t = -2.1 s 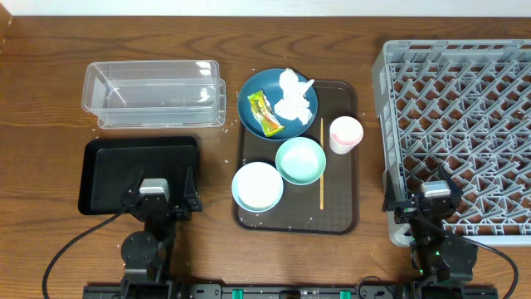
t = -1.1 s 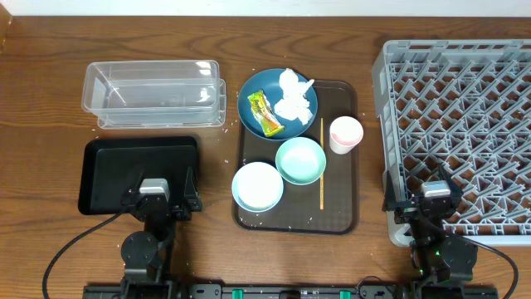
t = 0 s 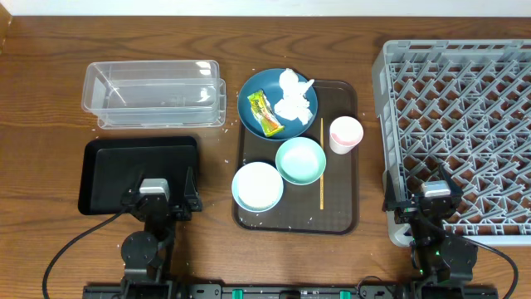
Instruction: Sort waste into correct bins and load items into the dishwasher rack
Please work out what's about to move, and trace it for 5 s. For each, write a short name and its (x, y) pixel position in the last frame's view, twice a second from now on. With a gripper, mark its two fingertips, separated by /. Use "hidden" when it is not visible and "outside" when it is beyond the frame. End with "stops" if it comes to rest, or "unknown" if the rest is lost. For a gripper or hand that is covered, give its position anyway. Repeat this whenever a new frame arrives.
crumpled white tissue: (296, 100) (296, 100) (296, 100) (296, 100) (296, 100) (296, 100) (296, 100) (296, 100) (297, 100) (296, 98) (269, 85)
left gripper: (139, 169)/(190, 168) (139, 174)/(197, 172) (138, 167)/(198, 168) (137, 169)/(199, 168) (169, 140)/(224, 143) (206, 106)/(253, 112) (241, 91)/(280, 102) (274, 100)/(304, 113) (287, 104)/(307, 114) (291, 104)/(298, 108) (260, 92)/(267, 95)
right gripper: (388, 172)/(441, 167) (387, 171)/(440, 166) (392, 161)/(445, 156) (393, 147)/(448, 146) (392, 144)/(448, 145) stops

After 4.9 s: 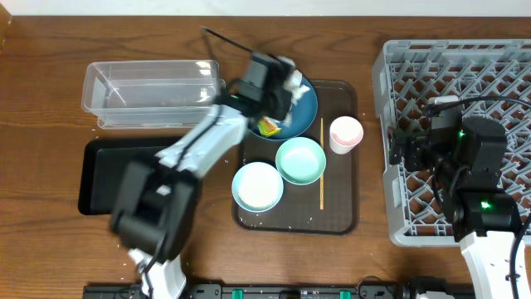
crumpled white tissue: (290, 91) (215, 70) (200, 91) (191, 104) (191, 104) (191, 104) (191, 104) (191, 104) hidden hidden (191, 104)
long white tissue: (285, 97) (285, 97) (285, 97) (284, 96) (284, 92) (284, 89) (219, 68) hidden (180, 89) stops
left gripper: (280, 98)/(286, 101) (210, 77)/(218, 79) (206, 83)/(228, 86) (214, 89)/(241, 92) (240, 94)/(258, 96) (267, 99)/(275, 101) (212, 86)/(219, 88) (171, 84)/(197, 85) (213, 91)/(238, 97) (236, 101)/(253, 106) (248, 111)/(258, 114)

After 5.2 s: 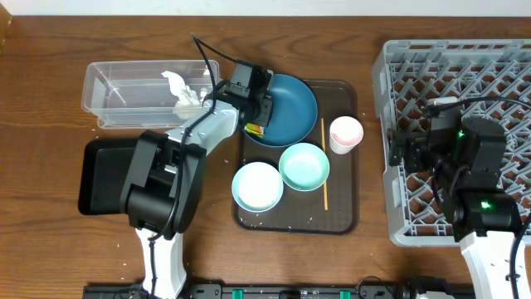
yellow-green snack wrapper: (255, 115) (224, 89) (167, 91) (164, 95) hidden (164, 95) (164, 95) (164, 95) hidden hidden (164, 95)
pink cup: (345, 135) (345, 135) (345, 135) (345, 135) (345, 135) (345, 135) (343, 137) (339, 142) (322, 123) (295, 88) (310, 98)
left gripper: (253, 115)/(260, 117) (222, 90)/(228, 93) (163, 87)/(173, 87) (148, 87)/(178, 85) (180, 92)/(224, 95) (248, 109)/(286, 121) (292, 125)/(316, 134) (316, 137)/(326, 137) (308, 122)/(312, 118) (280, 90)/(281, 85) (293, 98)/(293, 93)
right gripper: (392, 143)/(448, 145) (391, 143)/(448, 145) (391, 143)/(448, 145) (391, 143)/(448, 145) (393, 145)/(449, 148) (408, 150)/(456, 159) (417, 153)/(460, 166) (417, 153)/(460, 166) (395, 145)/(434, 143) (358, 132)/(390, 105) (333, 145)/(344, 100)

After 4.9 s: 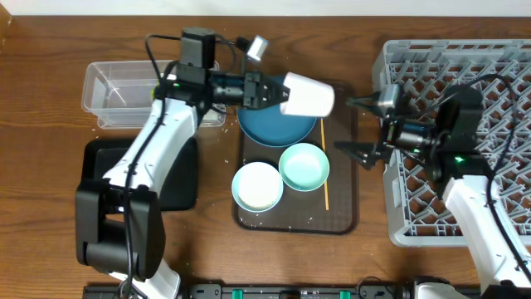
pink cup: (307, 96) (324, 109) (324, 109) (327, 110) (332, 113) (353, 108) (407, 94) (495, 107) hidden hidden hidden
left gripper: (290, 96)/(290, 91) (305, 107)/(306, 101) (306, 107)/(307, 101) (309, 109)/(310, 103) (312, 113)/(315, 104) (293, 117)/(297, 102) (247, 118)/(250, 105) (212, 118)/(215, 103) (207, 118)/(209, 102) stops
right gripper: (334, 145)/(347, 101) (326, 145)/(335, 92) (325, 140)/(335, 93) (325, 136)/(336, 92) (325, 134)/(336, 96) (347, 128)/(356, 96) (403, 115)/(407, 87) (483, 122)/(491, 97) outside outside outside

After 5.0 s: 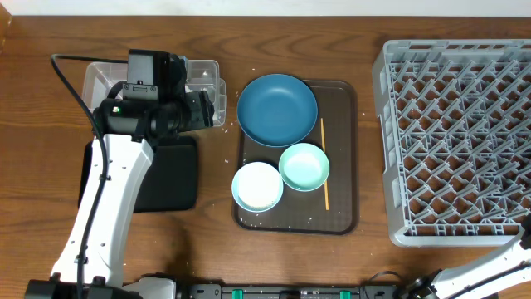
mint green bowl: (304, 167) (304, 167) (304, 167) (304, 167) (305, 166) (309, 162) (325, 139) (380, 78) hidden hidden hidden
wooden chopstick: (324, 164) (324, 164) (324, 164) (324, 164) (327, 164) (340, 163) stops
right gripper: outside outside (410, 83)/(418, 69) (318, 125)/(329, 112) (315, 155)/(325, 146) (322, 154)/(327, 150) (339, 134)/(344, 130) (404, 83)/(410, 79) (444, 82)/(450, 77) (485, 80)/(491, 75) (492, 80)/(504, 76)

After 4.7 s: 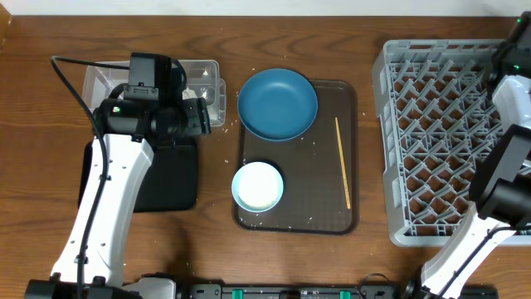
wooden chopstick: (343, 163) (343, 163) (343, 163) (343, 163) (343, 163) (343, 163) (342, 163) (340, 164) (339, 163) (361, 151) (398, 138)
right gripper: (501, 80)/(507, 75) (487, 80)/(501, 78) (472, 81)/(496, 80) (405, 98)/(433, 96) (322, 125)/(353, 119) (316, 145)/(351, 139) (322, 156)/(346, 152) (332, 155)/(342, 154) (335, 154)/(341, 154) (358, 141)/(364, 141) (396, 125)/(401, 125)

